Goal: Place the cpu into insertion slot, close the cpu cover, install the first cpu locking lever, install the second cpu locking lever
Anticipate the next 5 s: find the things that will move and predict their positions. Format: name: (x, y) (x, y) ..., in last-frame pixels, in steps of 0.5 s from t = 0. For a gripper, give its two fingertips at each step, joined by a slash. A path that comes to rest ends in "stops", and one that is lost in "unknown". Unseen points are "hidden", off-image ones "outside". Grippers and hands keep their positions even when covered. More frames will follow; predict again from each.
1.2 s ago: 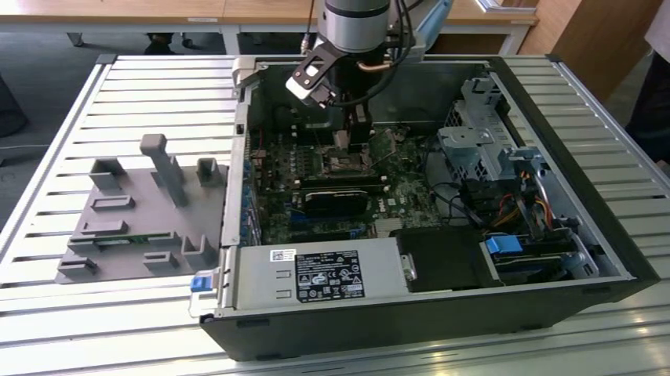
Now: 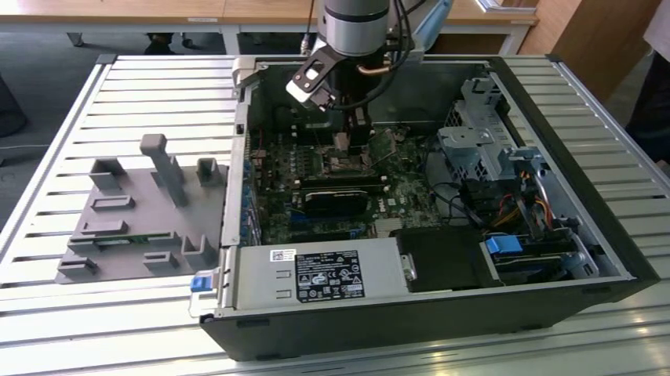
silver square CPU: (347, 141) (347, 145) (347, 148) (347, 151) stops
gripper: (359, 172)/(353, 152) (359, 175)/(353, 155) (358, 178)/(353, 158) (358, 181)/(353, 161) stops

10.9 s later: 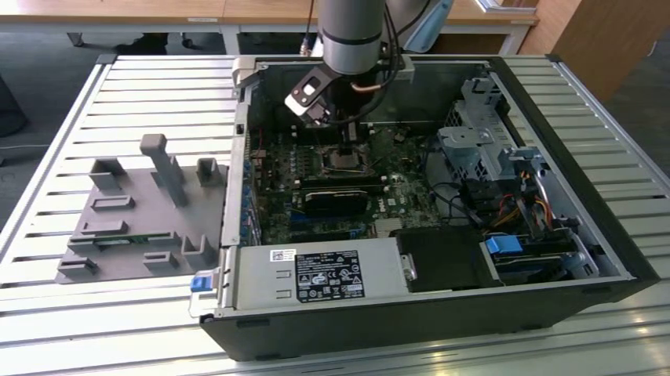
gripper: (350, 171)/(350, 170) (351, 170)/(350, 169) (351, 170)/(350, 169) (351, 168)/(350, 167) (351, 162)/(351, 161) (351, 153)/(351, 152) (351, 144)/(351, 143) (352, 146)/(352, 145) (353, 149)/(352, 148) (355, 149)/(355, 148) (360, 148)/(360, 147)

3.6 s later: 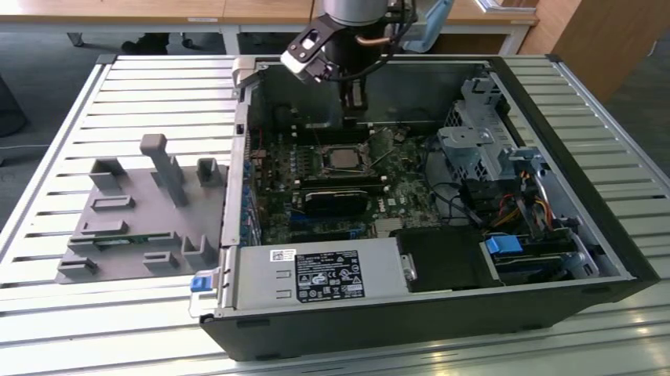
gripper: (352, 147)/(352, 146) (353, 149)/(352, 148) (356, 149)/(356, 148) (361, 148)/(361, 147) (364, 148)/(363, 147) (366, 147)/(366, 146) (368, 147)/(368, 146) (370, 147)/(370, 146) stops

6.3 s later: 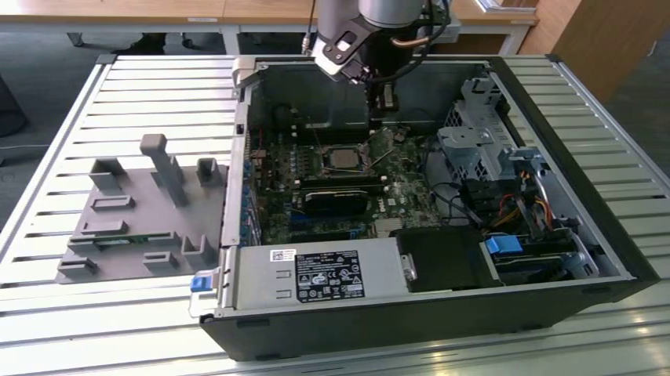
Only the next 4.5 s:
gripper: (378, 146)/(378, 145) (380, 146)/(379, 145) (382, 146)/(382, 145) (385, 145)/(384, 144) (387, 145)/(387, 144) (391, 144)/(390, 143) (393, 145)/(393, 144) stops

